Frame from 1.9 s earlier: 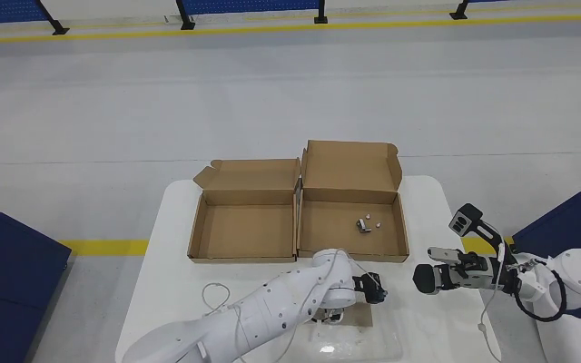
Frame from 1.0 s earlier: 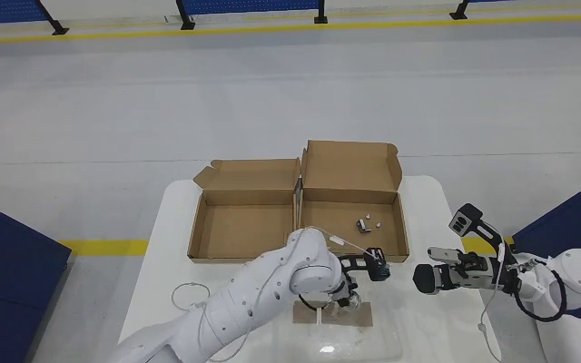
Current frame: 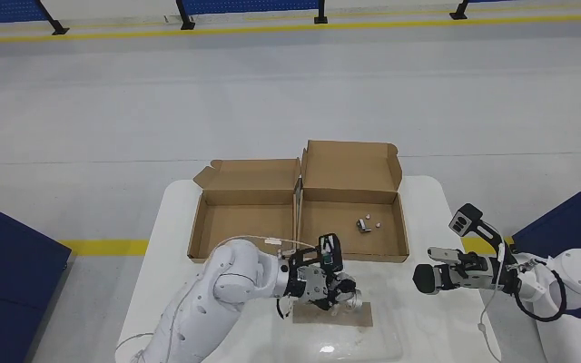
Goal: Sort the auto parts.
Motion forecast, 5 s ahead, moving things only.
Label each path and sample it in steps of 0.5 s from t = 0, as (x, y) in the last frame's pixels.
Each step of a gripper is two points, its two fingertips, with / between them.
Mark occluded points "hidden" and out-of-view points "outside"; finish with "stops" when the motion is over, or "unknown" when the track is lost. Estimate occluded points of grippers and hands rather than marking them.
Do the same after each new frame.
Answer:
silver metal ring: (354, 300) (350, 300) (343, 300) (328, 298) (312, 291) (298, 285) (273, 279) (256, 267) (250, 256) (244, 245) (232, 249)
left gripper: (355, 294)/(351, 307) (350, 293)/(347, 307) (344, 292)/(341, 307) (329, 289)/(326, 306) (313, 281)/(310, 300) (300, 274)/(296, 297) (276, 266)/(270, 291) (259, 253)/(253, 280) (253, 241)/(248, 270) (246, 230)/(242, 260) (233, 233)/(230, 265)

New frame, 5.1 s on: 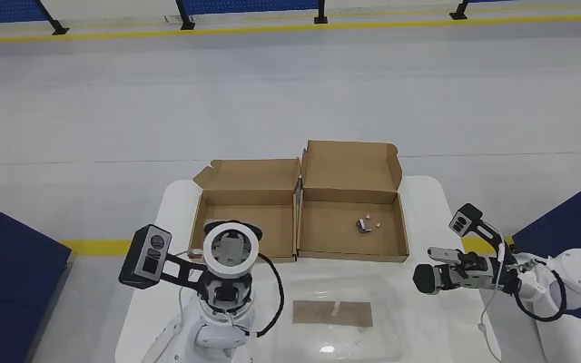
silver metal ring: (231, 250) (241, 256) (254, 259) (247, 257) (241, 253) (253, 260) (252, 254) (270, 246) (283, 243) (291, 245) (295, 242)
left gripper: (231, 233)/(229, 266) (242, 240)/(238, 271) (256, 243)/(250, 275) (249, 240)/(244, 272) (242, 237)/(238, 269) (256, 244)/(250, 276) (255, 239)/(249, 269) (271, 232)/(267, 258) (282, 231)/(280, 254) (289, 235)/(290, 254) (291, 234)/(297, 250)

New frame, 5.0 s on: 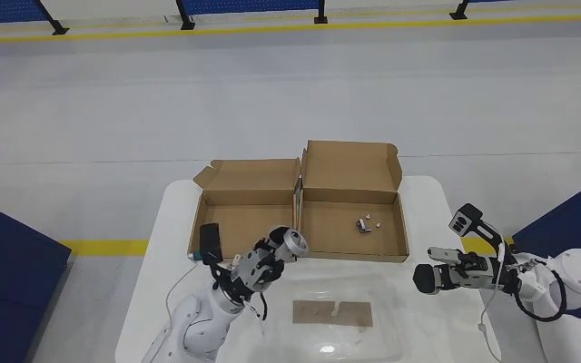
silver metal ring: (295, 242) (299, 234) (296, 216) (286, 207) (276, 198) (267, 201) (260, 208) (256, 212) (252, 215) (250, 219) (252, 225)
left gripper: (291, 234)/(297, 250) (295, 228)/(301, 241) (292, 211)/(299, 222) (282, 203)/(288, 213) (272, 194)/(278, 203) (263, 197)/(269, 205) (257, 204)/(263, 212) (253, 209)/(258, 216) (249, 212)/(255, 219) (248, 215)/(253, 223) (249, 222)/(254, 229)

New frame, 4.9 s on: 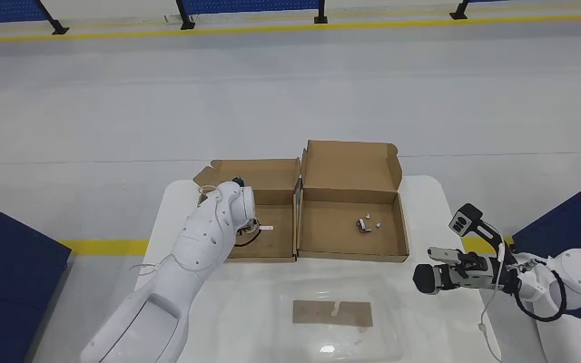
left gripper: (249, 221)/(254, 229) (250, 223)/(255, 231) (251, 225)/(257, 232) (252, 227)/(258, 234) (254, 227)/(259, 234) (255, 226)/(260, 233) (256, 223)/(261, 228) (260, 219)/(263, 223) (267, 214)/(270, 219) (292, 201)/(292, 204) (288, 216)/(287, 220)

